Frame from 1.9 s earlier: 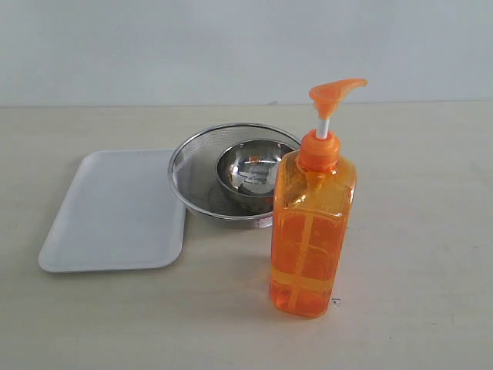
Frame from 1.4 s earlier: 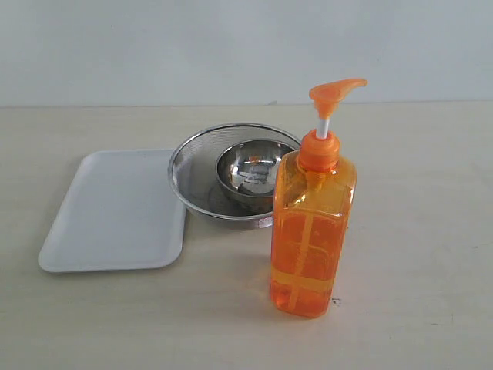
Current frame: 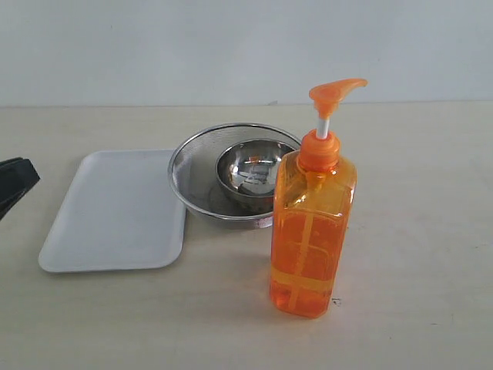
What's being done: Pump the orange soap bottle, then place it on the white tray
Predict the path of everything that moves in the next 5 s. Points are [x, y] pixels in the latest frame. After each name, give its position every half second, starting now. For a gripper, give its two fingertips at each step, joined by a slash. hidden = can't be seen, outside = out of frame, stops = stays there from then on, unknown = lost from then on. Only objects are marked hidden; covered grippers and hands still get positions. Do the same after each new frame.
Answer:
robot's left gripper: [29, 164]/[32, 165] [78, 192]/[80, 192] [170, 192]/[172, 193] [220, 191]/[224, 192] [236, 220]/[240, 222] [273, 261]/[276, 264] [292, 272]/[296, 276] [262, 249]/[341, 304] [257, 206]/[344, 245] [281, 199]/[369, 231] [282, 214]/[364, 248]

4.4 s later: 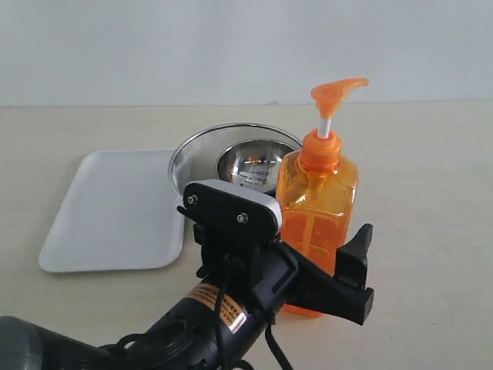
orange soap pump bottle: [314, 211] [314, 211] [315, 211] [332, 211] [355, 195] [355, 159] [369, 138] [374, 126] [367, 129] [377, 142] [375, 147]
robot's left gripper: [278, 201]/[366, 233] [283, 209]/[367, 243] [285, 207]/[368, 240] [303, 206]/[363, 234] [333, 190]/[392, 218] [327, 135]/[387, 152] [345, 135]/[401, 151] [348, 109]/[402, 124] [341, 118]/[393, 131] [355, 128]/[406, 145] [355, 113]/[413, 130]

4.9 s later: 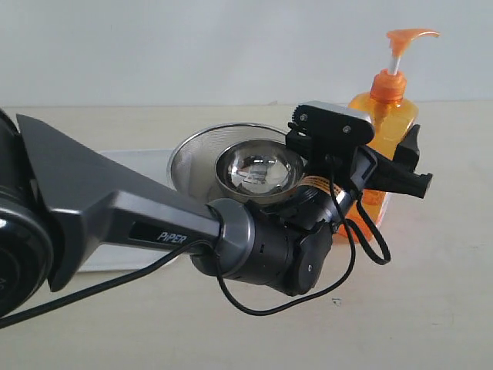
robot's left gripper: [355, 113]/[413, 130] [364, 108]/[424, 127] [350, 108]/[409, 129] [349, 108]/[408, 129] [345, 109]/[422, 142] [339, 99]/[418, 132] [318, 114]/[396, 150] [305, 136]/[387, 183] [127, 198]/[207, 241] [99, 241]/[164, 301] [102, 240]/[167, 302]

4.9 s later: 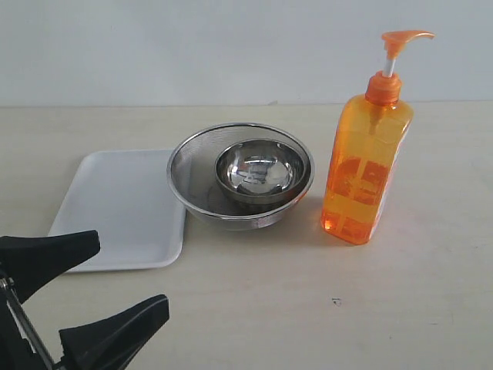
robot's right gripper: outside outside outside outside outside [466, 61]/[466, 62] [441, 18]/[441, 18] [422, 38]/[422, 38] [414, 14]/[415, 14] [421, 22]/[421, 22] [404, 26]/[405, 26]

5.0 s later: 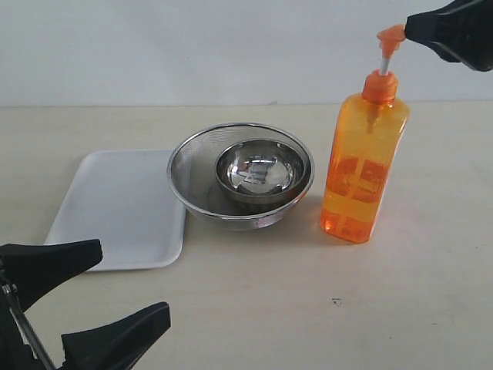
robot's left gripper: [105, 249]/[168, 310] [106, 253]/[169, 315] [106, 253]/[169, 315] [106, 254]/[169, 315] [106, 254]/[169, 315] [106, 231]/[171, 301] [135, 214]/[198, 320] [120, 111]/[193, 185] [184, 85]/[228, 121] [191, 2]/[216, 18] [237, 1]/[248, 5]
robot's right gripper: [404, 26]/[405, 26] [395, 19]/[396, 19] [392, 11]/[392, 11] [380, 21]/[380, 21] [369, 22]/[369, 22] [401, 19]/[401, 19] [457, 20]/[457, 20] [429, 95]/[430, 95] [427, 129]/[427, 130] [424, 127]/[424, 127] [421, 123]/[421, 123]

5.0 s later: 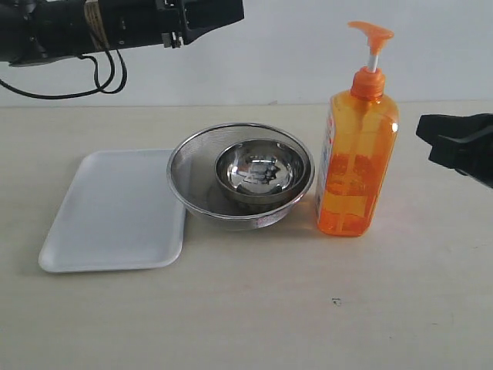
robot's left gripper: [237, 1]/[248, 5] outside [313, 6]/[325, 4] [328, 11]/[343, 8] [347, 12]/[364, 12] [342, 8]/[363, 8] [364, 10]/[385, 10] [350, 10]/[365, 10] [335, 24]/[347, 25] [359, 27]/[373, 31] [357, 47]/[369, 56]

